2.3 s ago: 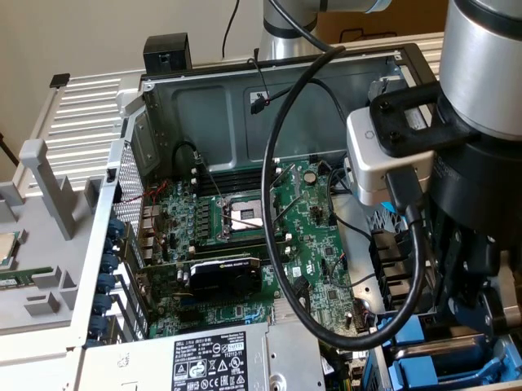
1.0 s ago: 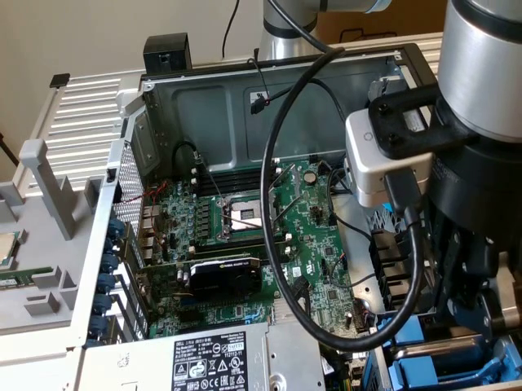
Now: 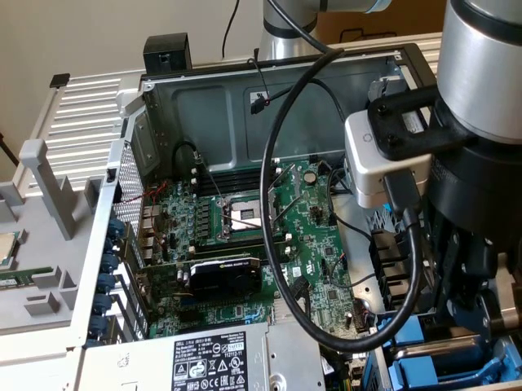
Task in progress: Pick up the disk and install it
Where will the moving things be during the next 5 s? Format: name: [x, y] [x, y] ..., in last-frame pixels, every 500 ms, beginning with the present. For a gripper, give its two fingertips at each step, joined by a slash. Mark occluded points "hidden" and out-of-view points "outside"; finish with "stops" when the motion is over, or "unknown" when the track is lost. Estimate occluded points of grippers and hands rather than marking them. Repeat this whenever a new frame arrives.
black two-finger gripper: [452, 337]/[439, 318] [451, 338]/[438, 318] [451, 338]/[438, 319] [451, 338]/[438, 319] [451, 338]/[438, 319] [452, 339]/[438, 318] [454, 344]/[436, 314] [454, 344]/[436, 314] [456, 338]/[437, 307] [461, 327]/[441, 296] [463, 322]/[443, 291]

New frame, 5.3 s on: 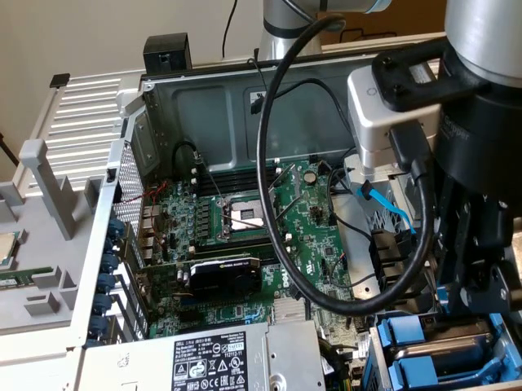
black two-finger gripper: [465, 319]/[445, 288] [465, 319]/[445, 288] [465, 319]/[445, 288] [466, 317]/[445, 286] [466, 316]/[446, 285] [464, 313]/[447, 287] [461, 309]/[449, 291] [458, 306]/[451, 294] [457, 304]/[452, 297] [458, 310]/[453, 303] [457, 315]/[452, 308]

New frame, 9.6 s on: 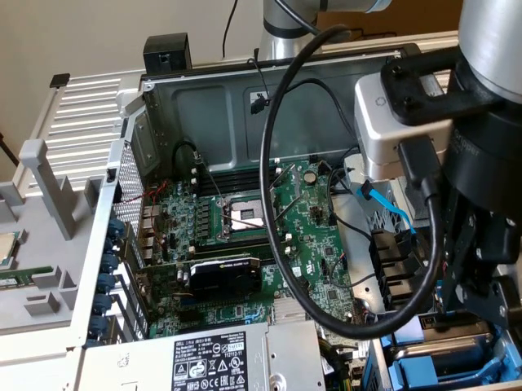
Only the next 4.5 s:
black two-finger gripper: [455, 315]/[450, 308] [460, 311]/[455, 303] [465, 308]/[460, 300] [471, 305]/[467, 298] [473, 305]/[468, 297] [474, 304]/[470, 297] [476, 302]/[471, 295] [479, 299]/[473, 293] [481, 297]/[474, 292] [482, 296]/[475, 292]

